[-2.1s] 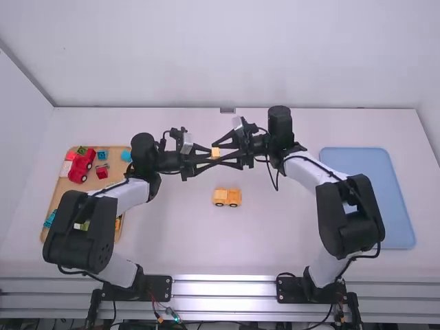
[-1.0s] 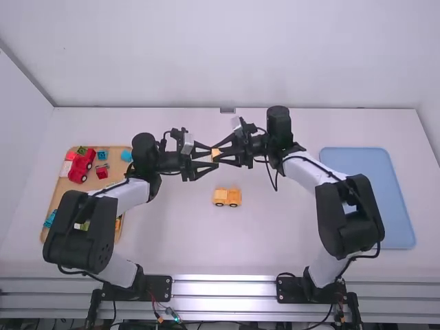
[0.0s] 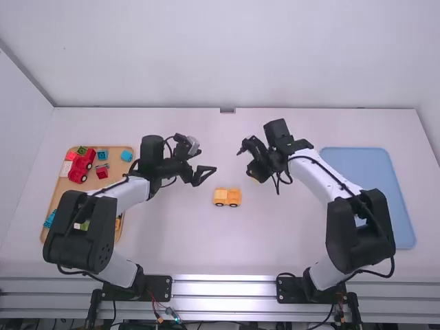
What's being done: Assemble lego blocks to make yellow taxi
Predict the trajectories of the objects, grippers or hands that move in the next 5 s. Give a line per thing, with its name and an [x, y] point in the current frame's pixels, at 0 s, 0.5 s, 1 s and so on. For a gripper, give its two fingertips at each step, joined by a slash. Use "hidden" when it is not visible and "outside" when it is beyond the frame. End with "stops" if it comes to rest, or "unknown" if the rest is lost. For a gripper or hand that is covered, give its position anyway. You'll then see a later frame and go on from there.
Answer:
small yellow lego brick: [254, 176] [263, 197] [265, 200] [265, 200] [265, 200] [265, 200] [265, 199] [263, 195] [260, 189] [248, 192] [236, 195]
robot's left gripper: [201, 151]/[215, 168] [198, 155]/[209, 174] [191, 160]/[194, 188] [193, 161]/[195, 190] [217, 170]/[214, 199] [217, 171]/[214, 200] [217, 172]/[215, 201] [217, 172]/[214, 201] [215, 179]/[214, 208] [224, 185]/[223, 212] [226, 184]/[224, 209]
robot's right gripper: [249, 174]/[254, 168] [256, 198]/[258, 191] [255, 206]/[260, 182] [256, 197]/[259, 172] [264, 206]/[266, 181] [262, 209]/[262, 192] [264, 203]/[265, 189] [264, 200]/[264, 195] [262, 198]/[262, 192] [243, 193]/[243, 186] [237, 199]/[237, 192]

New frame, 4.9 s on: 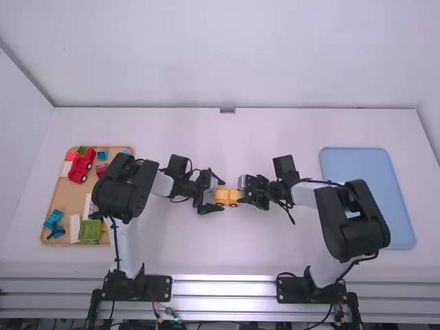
robot's left gripper: [225, 184]/[224, 209] [230, 190]/[228, 211] stops

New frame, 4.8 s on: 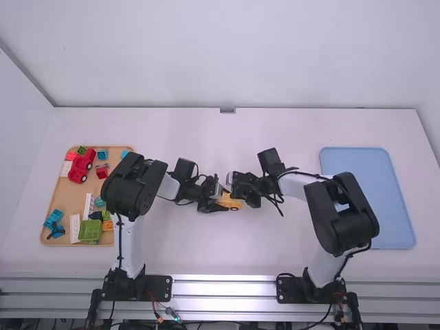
robot's left gripper: [229, 194]/[228, 208] [229, 194]/[228, 208] [229, 190]/[228, 204] [227, 184]/[227, 208] [190, 164]/[201, 187] [130, 193]/[151, 176] [104, 228]/[113, 198] [93, 232]/[102, 204] [105, 237]/[112, 211] [106, 234]/[112, 217] [109, 235]/[114, 219]
robot's right gripper: [231, 196]/[231, 196] [232, 197]/[232, 197] [238, 198]/[240, 183] [248, 199]/[255, 173] [246, 194]/[254, 168] [244, 187]/[253, 161] [239, 187]/[249, 162] stops

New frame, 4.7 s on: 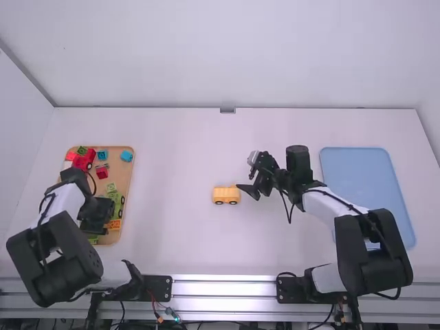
orange-yellow lego roof piece: [112, 225] hidden hidden hidden hidden hidden hidden [152, 157] [185, 161] [217, 164] [224, 164]
robot's left gripper: [106, 233]/[112, 216] [109, 234]/[113, 219] [113, 234]/[117, 220] [114, 235]/[118, 222] [117, 234]/[119, 223] [118, 231]/[120, 223] [115, 189]/[118, 181] [182, 152]/[187, 150] [224, 164]/[226, 168] [226, 168]/[227, 174] [226, 166]/[227, 172]
robot's right gripper: [237, 184]/[248, 159] [237, 184]/[248, 159] [237, 184]/[248, 159] [237, 184]/[248, 159] [237, 184]/[248, 159] [237, 184]/[248, 159] [231, 170]/[243, 147] [229, 165]/[238, 143] [228, 166]/[229, 148] [223, 162]/[225, 152] [221, 163]/[222, 156]

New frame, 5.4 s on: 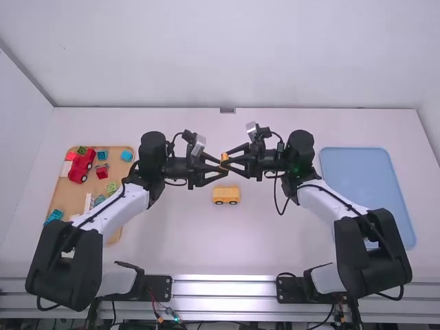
orange-yellow lego roof piece: [224, 164] [226, 157] [253, 157] [261, 182] [262, 199] [261, 195] stops
robot's left gripper: [227, 166]/[227, 172] [226, 158]/[229, 179] [203, 156]/[221, 169] [212, 158]/[221, 184] [199, 158]/[202, 189] [197, 156]/[201, 187] [196, 155]/[201, 184] [213, 165]/[213, 194] stops
robot's right gripper: [222, 164]/[222, 157] [225, 155]/[226, 149] [249, 152]/[255, 151] [258, 181]/[263, 175] [256, 198]/[257, 191] [251, 198]/[257, 177] [259, 187]/[263, 163] [265, 202]/[271, 178] [261, 203]/[263, 185] [260, 201]/[261, 188] [260, 198]/[261, 193]

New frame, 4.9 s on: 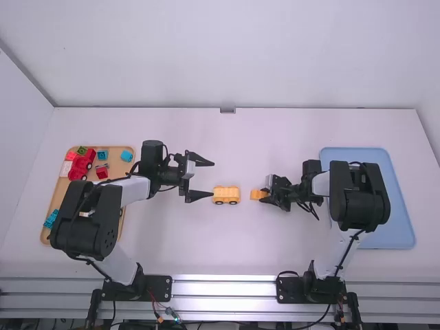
orange-yellow lego roof piece: [259, 195] [258, 187] [241, 185] [235, 188] [233, 190] stops
robot's left gripper: [214, 165]/[214, 193] [220, 172]/[220, 199] [224, 184]/[223, 209] [225, 187]/[224, 204] [230, 191]/[229, 206] [230, 191]/[229, 206] [229, 191]/[229, 206] [229, 190]/[228, 205] [229, 190]/[229, 204] [229, 188]/[229, 205] [229, 179]/[231, 203]
robot's right gripper: [260, 198]/[261, 193] [260, 191]/[260, 185] [243, 188]/[242, 181] [235, 192]/[235, 186] [235, 194]/[235, 187] [234, 197]/[235, 191] [232, 197]/[232, 191] [230, 196]/[231, 190] [232, 196]/[233, 186] [241, 194]/[244, 168] [242, 201]/[246, 177]

